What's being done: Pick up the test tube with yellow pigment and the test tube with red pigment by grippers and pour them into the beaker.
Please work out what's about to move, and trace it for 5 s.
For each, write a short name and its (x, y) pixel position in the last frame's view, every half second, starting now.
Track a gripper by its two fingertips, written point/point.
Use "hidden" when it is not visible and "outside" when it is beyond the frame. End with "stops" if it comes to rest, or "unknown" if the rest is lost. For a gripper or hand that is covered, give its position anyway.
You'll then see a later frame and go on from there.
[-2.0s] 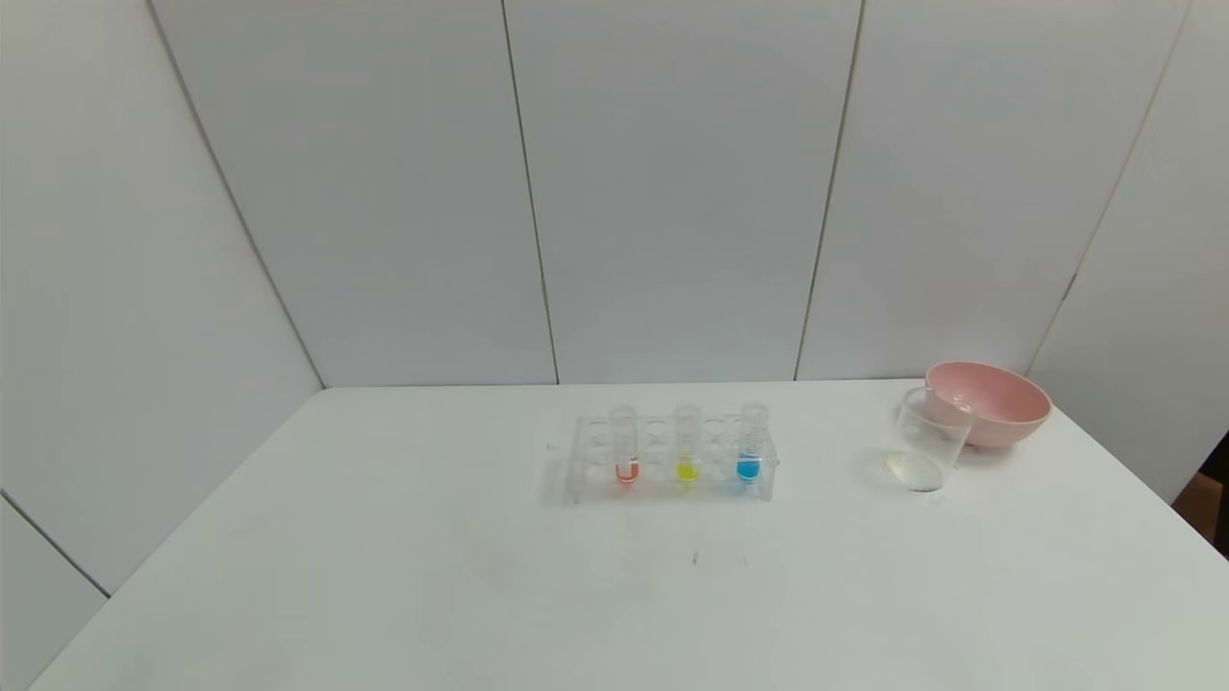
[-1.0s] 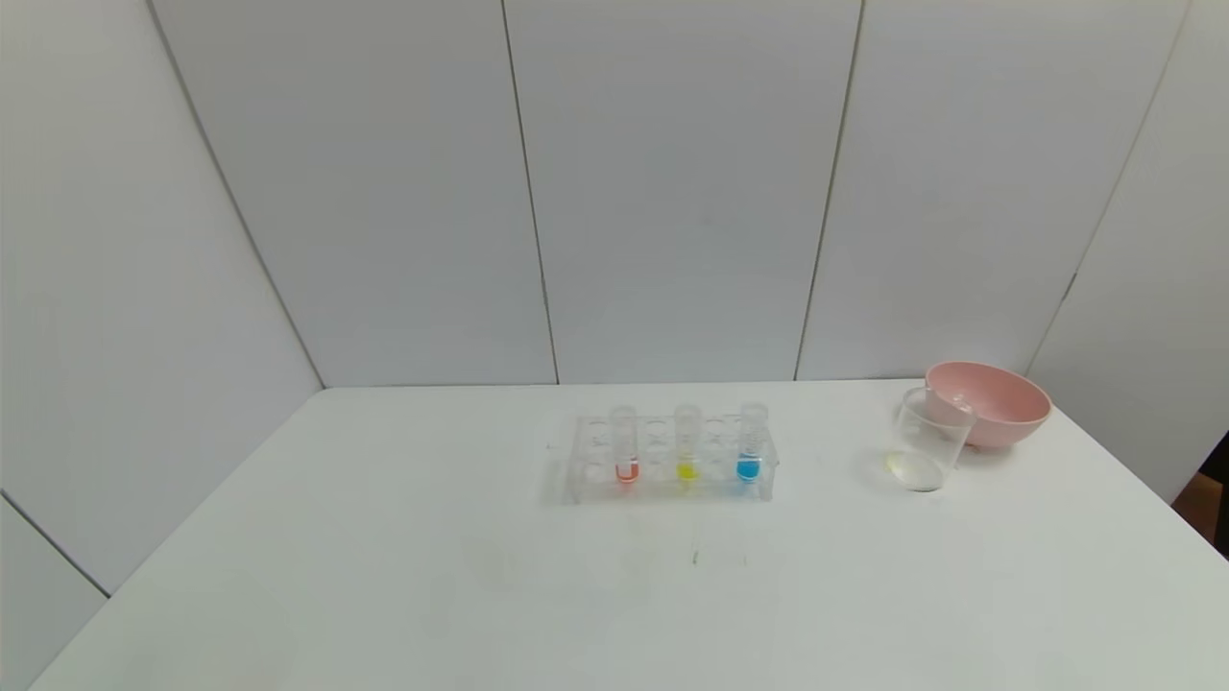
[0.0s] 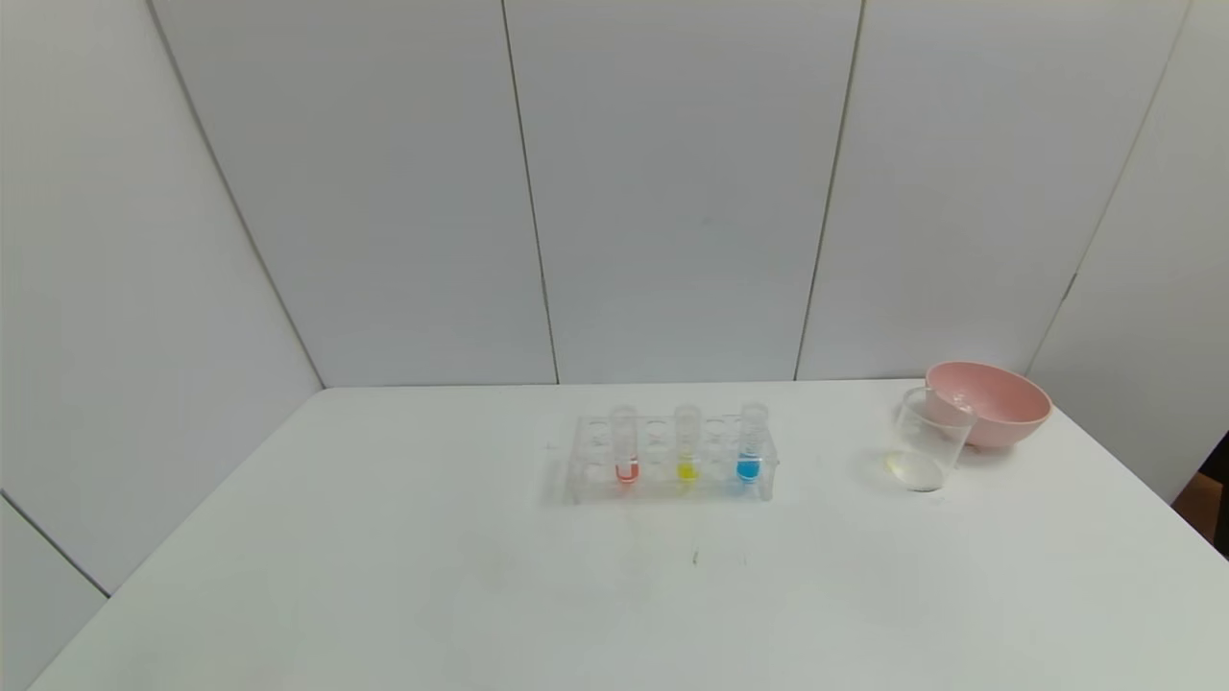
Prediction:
robot's right gripper: outside (1077, 490)/(1176, 464) (875, 527)/(981, 486) (679, 519)/(789, 480) (575, 497)/(679, 468) (553, 473)/(644, 455) (571, 456)/(652, 442) (580, 435)/(657, 424) (578, 432)/(655, 422) (597, 429)/(644, 423) (612, 428)/(634, 425)

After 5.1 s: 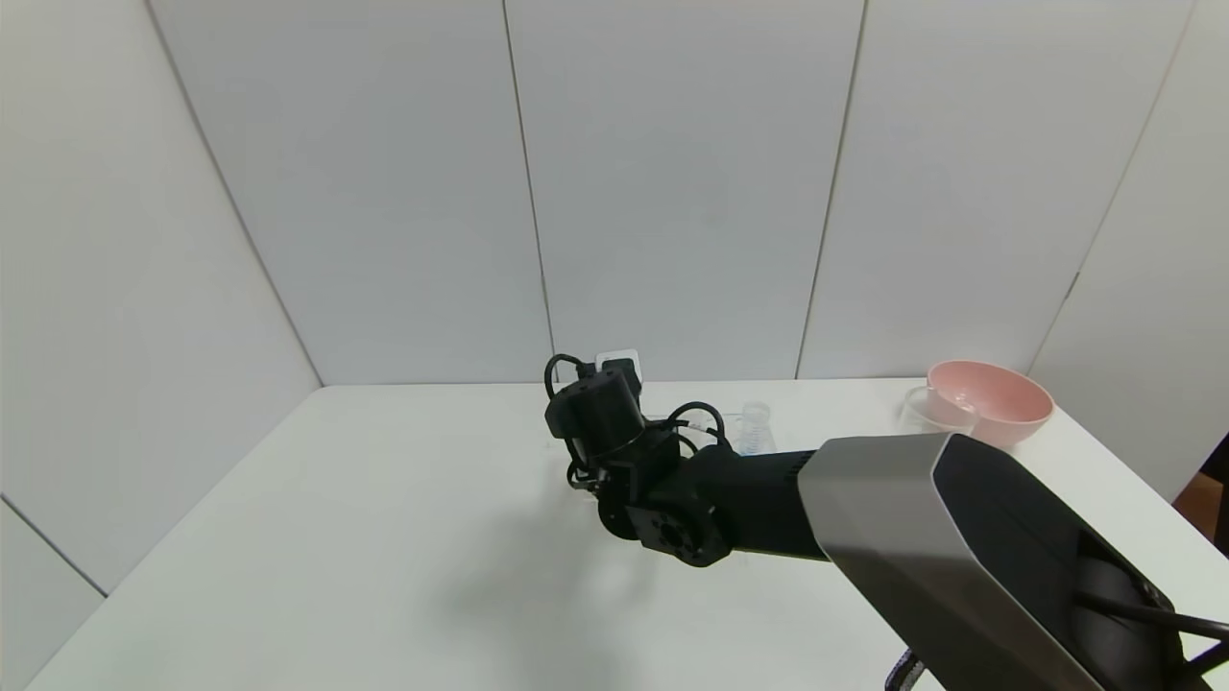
test tube with red pigment: hidden hidden hidden (664, 453) (796, 436) (937, 419) (1061, 402) (1069, 392) (1040, 381) (1021, 378) (1015, 382)
robot's right gripper: (612, 427)/(634, 425) (611, 405)/(634, 403) (616, 382)/(641, 379) (641, 433)/(667, 424) (787, 421)/(806, 409) (961, 417)/(972, 402) (1041, 399)/(1049, 381) (1043, 392)/(1050, 374) (1007, 380)/(1012, 361) (991, 384)/(996, 365) (989, 390)/(994, 371)

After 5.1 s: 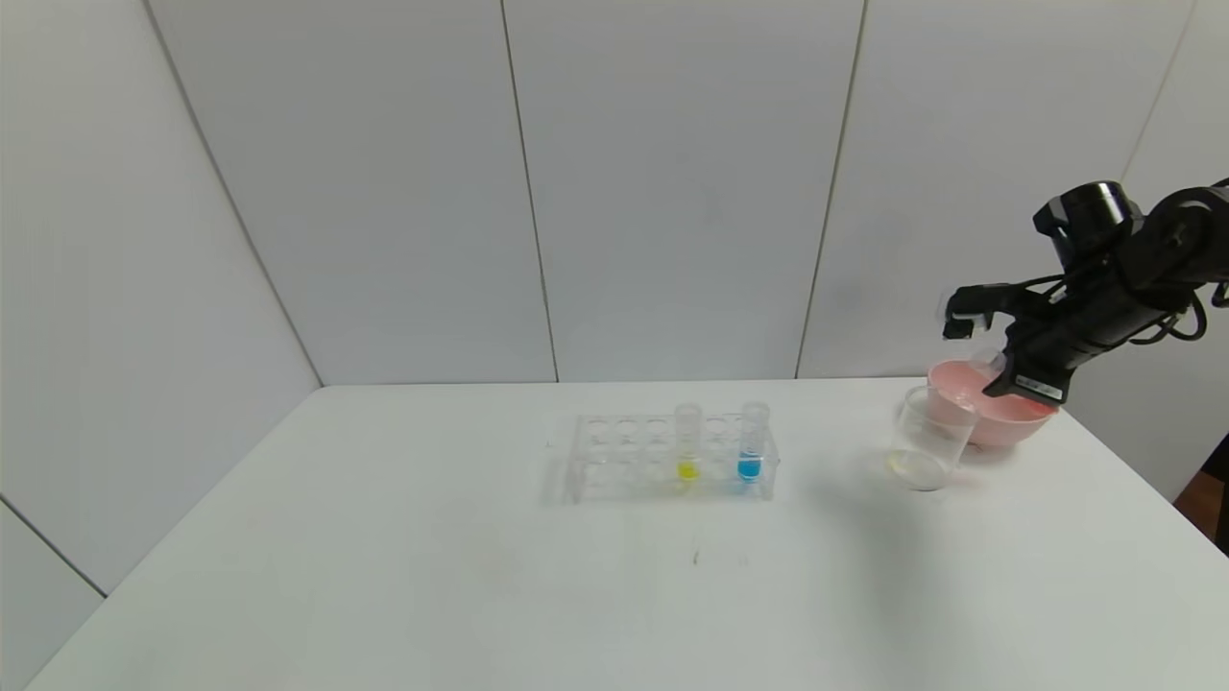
test tube with red pigment: (1014, 382) (1012, 384) (1011, 386) (1014, 388) (1014, 386) (1014, 384) (1015, 382) (1009, 379) (1011, 370) (1018, 357) (1032, 345)
robot's right gripper: (991, 391)/(996, 372) (991, 397)/(995, 377) (986, 399)/(989, 378) (993, 401)/(995, 380) (998, 395)/(999, 374) (1000, 392)/(1000, 371) (1003, 391)/(1001, 369) (997, 387)/(993, 365) (1001, 378)/(996, 356) (1009, 366)/(1001, 344) (1015, 360)/(1007, 338)

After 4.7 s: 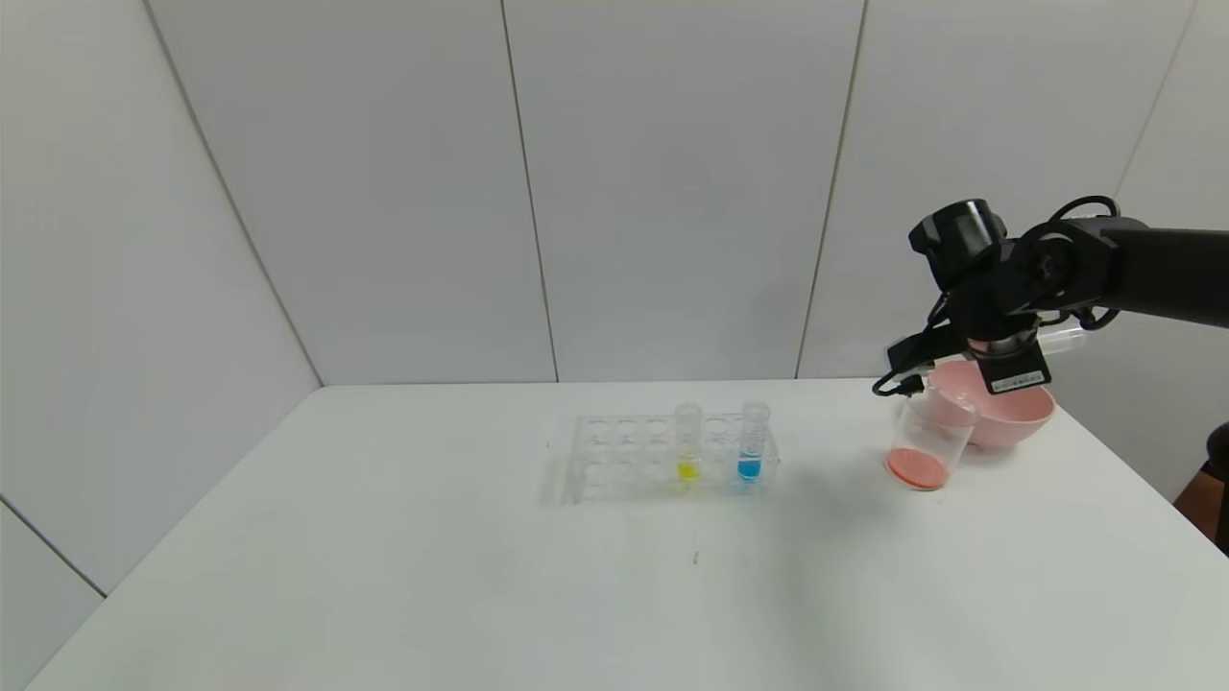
test tube with red pigment: (1022, 351) (1038, 342) (1038, 348) (1036, 342) (1022, 325) (1005, 333) (998, 350) (992, 376) (988, 397) stops
robot's right gripper: (1014, 363)/(1005, 341) (1025, 354)/(1018, 332) (1016, 362)/(1025, 341) (1004, 314)/(1023, 305) (996, 298)/(1018, 293) (989, 300)/(1010, 298) (994, 326)/(1014, 325) (988, 352)/(1007, 350) (977, 353)/(1014, 350) (973, 349)/(1031, 344) (980, 327)/(1053, 322)

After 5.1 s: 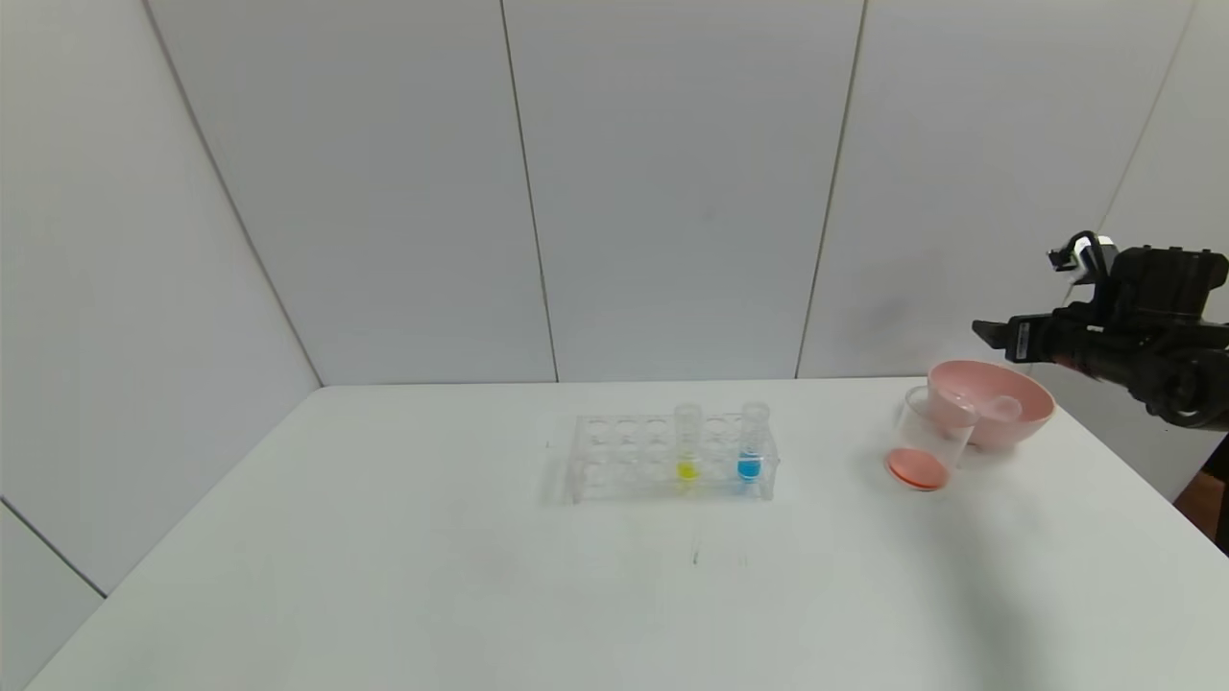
robot's right gripper: (978, 326)/(1053, 322) (925, 321)/(1006, 320) (873, 362)/(964, 356) (784, 419)/(878, 412) (692, 458)/(792, 442) (638, 452)/(729, 439) (645, 430)/(726, 424) (652, 419)/(727, 417) (654, 419)/(729, 417) (647, 419)/(723, 416) (663, 421)/(707, 419)

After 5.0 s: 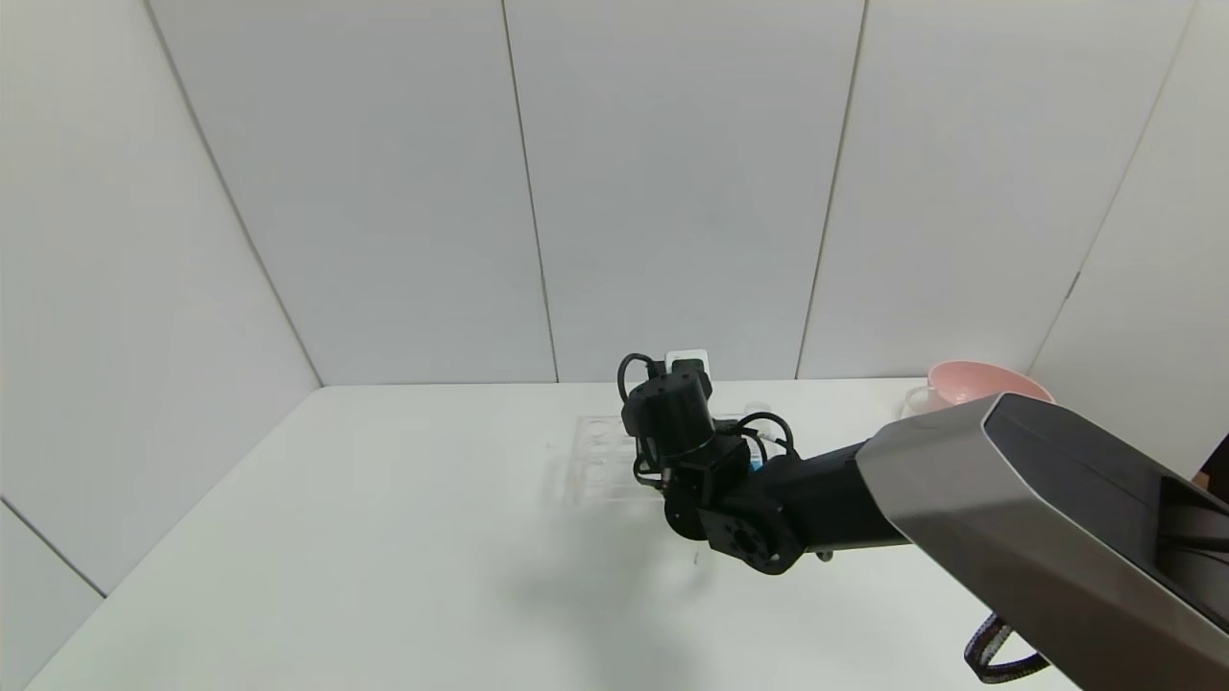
test tube with yellow pigment: hidden hidden hidden hidden hidden (764, 435) (935, 430) (1035, 436) (1077, 420) (1064, 394) (1043, 385)
robot's right gripper: (663, 421)/(707, 419) (674, 419)/(697, 418) (675, 399)/(700, 398) (680, 357)/(707, 355) (682, 362)/(709, 359) (733, 414)/(758, 406) (896, 414)/(915, 402) (1008, 439)/(1022, 423) (1050, 421)/(1059, 402) (1022, 403)/(1029, 385) (997, 388)/(1003, 369)

